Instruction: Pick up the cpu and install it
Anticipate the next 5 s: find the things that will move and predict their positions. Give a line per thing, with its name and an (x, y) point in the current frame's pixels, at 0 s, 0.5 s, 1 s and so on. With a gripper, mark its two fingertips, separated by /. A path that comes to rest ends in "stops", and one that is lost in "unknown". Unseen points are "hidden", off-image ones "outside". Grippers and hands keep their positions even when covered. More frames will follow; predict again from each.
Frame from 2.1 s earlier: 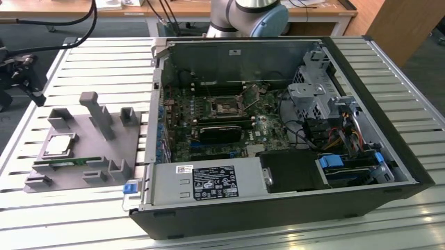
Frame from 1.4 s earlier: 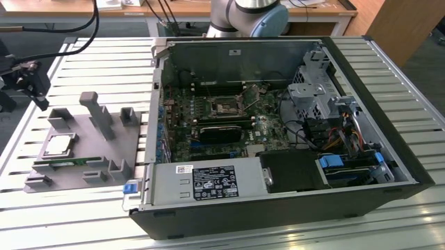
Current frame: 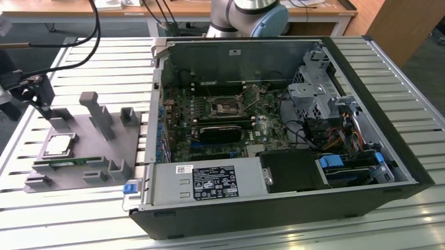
gripper: (48, 121)/(19, 123) (50, 123)/(20, 124) (51, 124)/(22, 126) (53, 125)/(21, 127) (57, 127)/(22, 129) (58, 129)/(24, 131) (59, 131)/(25, 132) (60, 132)/(26, 133) (61, 132)/(27, 134) (61, 134)/(28, 135) (63, 136)/(30, 138)

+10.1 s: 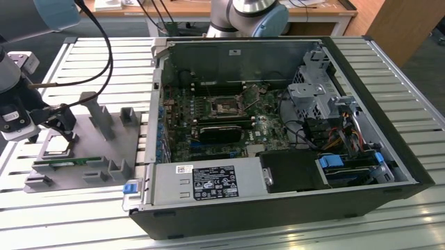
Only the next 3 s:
gripper: (69, 143)/(37, 144) (70, 143)/(38, 145) (70, 144)/(38, 145) (71, 145)/(39, 146) (72, 146)/(40, 148) (71, 147)/(44, 149) (71, 148)/(46, 149)

